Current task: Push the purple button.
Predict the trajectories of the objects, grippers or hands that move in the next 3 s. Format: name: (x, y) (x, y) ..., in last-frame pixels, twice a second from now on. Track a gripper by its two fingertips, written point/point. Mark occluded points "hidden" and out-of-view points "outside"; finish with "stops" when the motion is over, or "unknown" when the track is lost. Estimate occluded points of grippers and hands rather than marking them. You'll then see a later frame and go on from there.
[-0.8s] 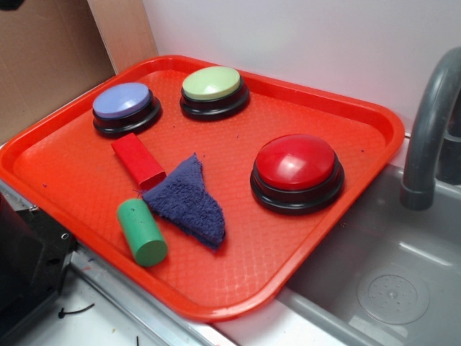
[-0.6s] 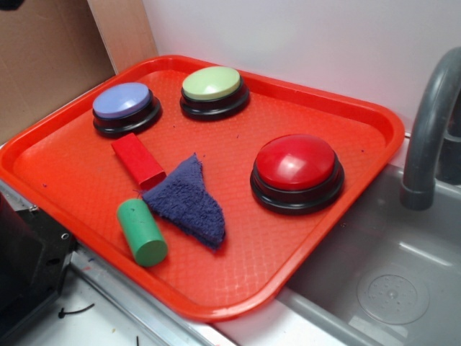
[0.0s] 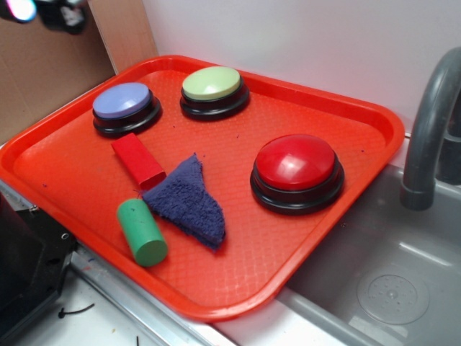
robot's right gripper: (38, 25)/(79, 33) (94, 60)/(132, 73) (106, 89)/(138, 104) (114, 93)/(145, 109) (101, 80)/(134, 93) (89, 67)/(124, 79) (77, 49)/(113, 59)

